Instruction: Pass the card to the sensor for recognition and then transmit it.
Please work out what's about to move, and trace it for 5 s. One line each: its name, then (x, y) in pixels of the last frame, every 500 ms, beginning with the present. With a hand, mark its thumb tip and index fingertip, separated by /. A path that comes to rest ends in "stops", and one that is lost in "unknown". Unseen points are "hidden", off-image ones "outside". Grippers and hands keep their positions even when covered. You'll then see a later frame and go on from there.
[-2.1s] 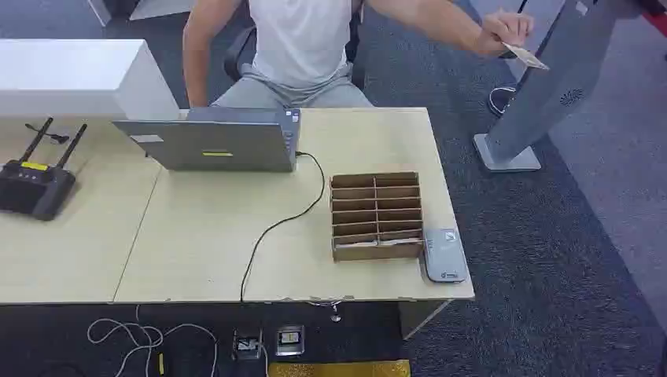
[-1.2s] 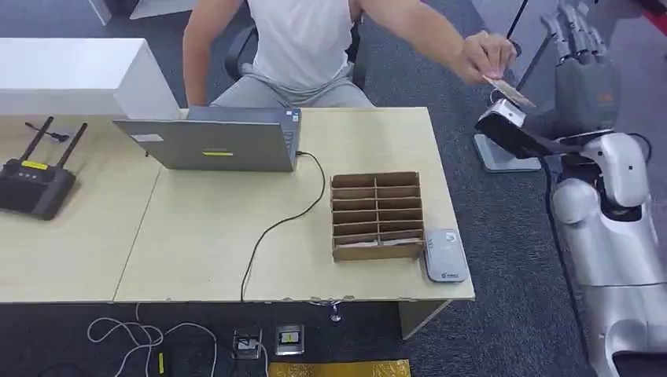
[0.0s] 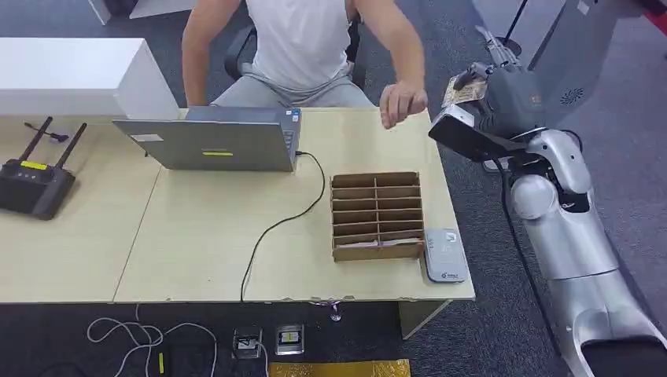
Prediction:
beige patterned card: (465, 91) (466, 115) (469, 161) (464, 209) (462, 238) (461, 244) (464, 249) (467, 248) (478, 221) (497, 120) (471, 62)
brown slotted card organizer: (376, 216) (375, 212) (375, 202) stops
white card: (400, 243) (398, 239) (399, 227) stops
hand (human) on the left: (384, 116)/(390, 127) (370, 156)/(369, 164) (366, 147)/(366, 157) (378, 124)/(392, 136) (409, 148)/(432, 153) (409, 147)/(432, 154) (408, 147)/(432, 154) (406, 146)/(429, 154) (403, 142)/(425, 149) (399, 90)/(414, 102) (441, 56)/(452, 47)
right hand (robot): (463, 95)/(455, 86) (464, 119)/(457, 112) (468, 165)/(459, 159) (464, 214)/(455, 207) (462, 244)/(453, 238) (461, 249)/(451, 244) (462, 252)/(452, 248) (465, 252)/(455, 248) (476, 225)/(467, 220) (496, 124)/(487, 117) (470, 68)/(458, 60)

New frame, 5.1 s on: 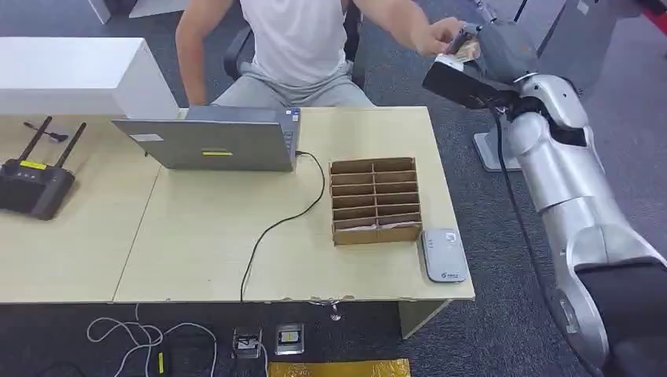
beige patterned card: (466, 50) (434, 72) (422, 95) (410, 119) (403, 133) stops
hand (human) on the left: (449, 49)/(460, 36) (425, 73)/(438, 56) (420, 95)/(433, 88) (414, 116)/(428, 120) (415, 133)/(429, 140) (424, 142)/(437, 145) stops
right hand (robot): (465, 56)/(452, 49) (439, 81)/(429, 58) (416, 109)/(417, 73) (394, 137)/(404, 87) (381, 183)/(392, 123) (385, 246)/(386, 183) (396, 244)/(400, 182) (401, 243)/(405, 183) (399, 235)/(402, 175) (399, 234)/(402, 179) (397, 237)/(401, 186)

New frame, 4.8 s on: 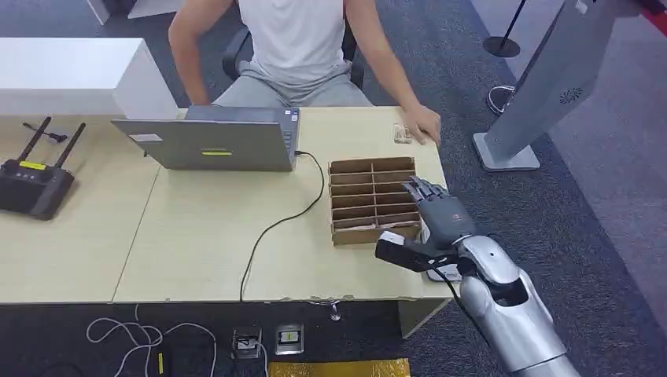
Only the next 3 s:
white card: (398, 226) (398, 226) (398, 226) (399, 230) (400, 234) (421, 174) (441, 113)
hand (human) on the left: (424, 143)/(437, 145) (424, 143)/(437, 145) (424, 143)/(437, 145) (424, 143)/(437, 145) (424, 143)/(437, 145) (422, 128)/(436, 128) (419, 114)/(435, 112)
right hand (robot): (398, 235)/(403, 184) (396, 238)/(397, 187) (396, 238)/(398, 192) (397, 239)/(397, 210) (397, 240)/(396, 229) (420, 178)/(418, 167) (443, 116)/(440, 105)

